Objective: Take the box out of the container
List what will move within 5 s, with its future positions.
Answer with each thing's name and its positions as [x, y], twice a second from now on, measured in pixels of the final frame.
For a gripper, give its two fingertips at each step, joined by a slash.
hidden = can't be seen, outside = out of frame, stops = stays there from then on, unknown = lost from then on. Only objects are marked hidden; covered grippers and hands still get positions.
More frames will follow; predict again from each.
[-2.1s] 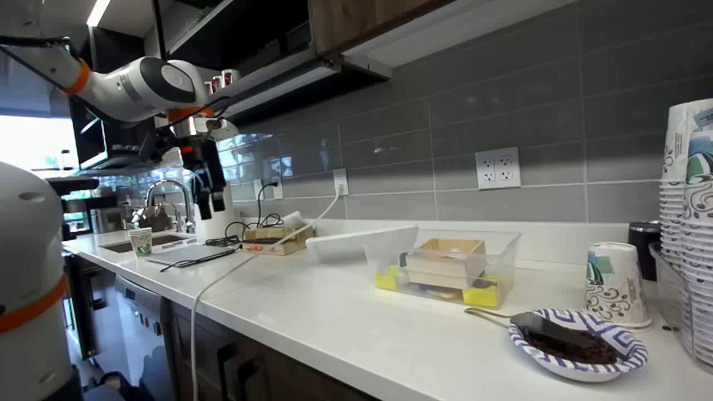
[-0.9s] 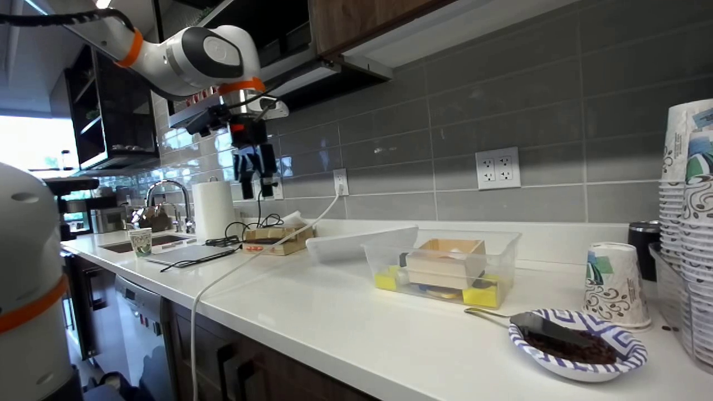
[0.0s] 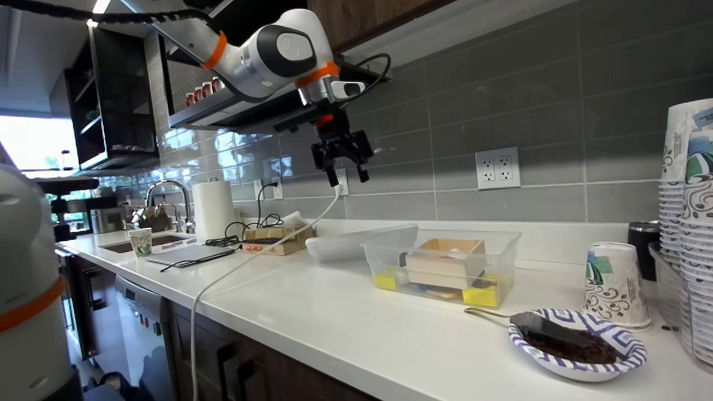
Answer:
gripper: [365, 181]/[337, 186] [403, 202]/[373, 204] [424, 218]/[394, 218] [427, 232]/[399, 231] [432, 236]/[403, 234] [432, 229]/[403, 227] [427, 228]/[400, 225] [428, 230]/[400, 227] [430, 249]/[402, 245] [429, 257]/[406, 253] [422, 258]/[416, 257]

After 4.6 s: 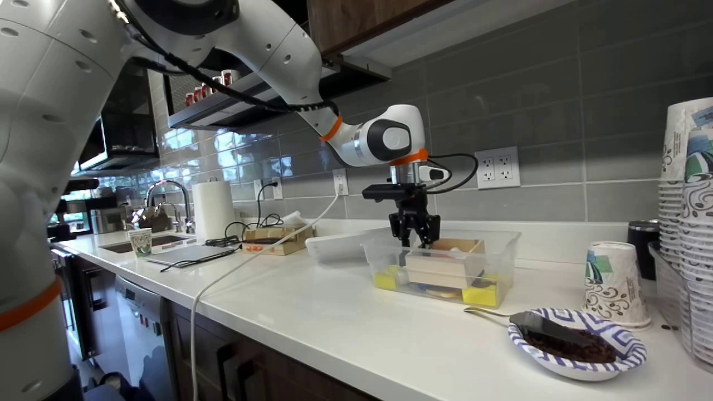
light wooden box: [446, 263] [446, 263] [446, 263] [447, 259] [446, 249] [436, 235] [428, 230] [423, 235] [416, 238] [409, 237] [396, 239]
translucent white plastic lid: [361, 244] [361, 244] [361, 244] [361, 244] [361, 244] [363, 250] [363, 266] stops
gripper: [427, 258]/[407, 254] [422, 257]/[418, 256] [425, 256]/[423, 256] [428, 255]/[426, 254] [426, 245]/[424, 245] [415, 233]/[413, 233] [407, 231]/[405, 231] [402, 234]/[400, 234] [393, 239]/[391, 240] [388, 233]/[387, 233] [372, 238]/[370, 238]

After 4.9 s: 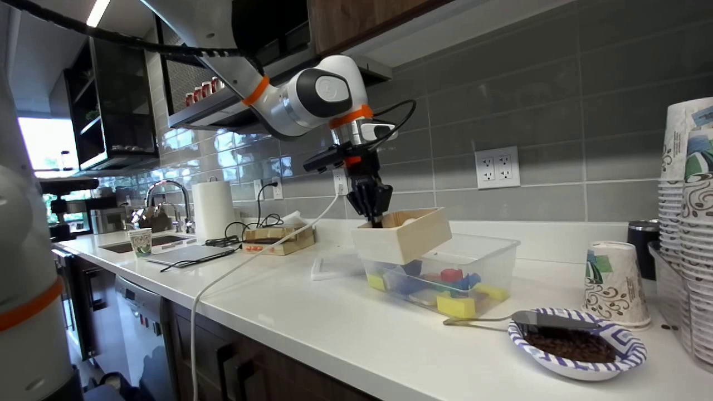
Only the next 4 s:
light wooden box: [402, 235] [378, 250] [353, 266] [352, 273] [368, 272] [386, 266] [400, 264] [401, 277] [402, 289]
clear plastic container with toy blocks: [439, 272] [439, 272] [439, 272] [439, 272] [442, 271] [452, 266] [459, 263] stops
gripper: [379, 233]/[377, 233] [349, 247]/[348, 247] [325, 263]/[323, 263] [330, 265]/[328, 265] [349, 263]/[347, 262] [367, 256]/[366, 256] [378, 255]/[376, 255] [376, 270]/[374, 269] [384, 279]/[377, 277]

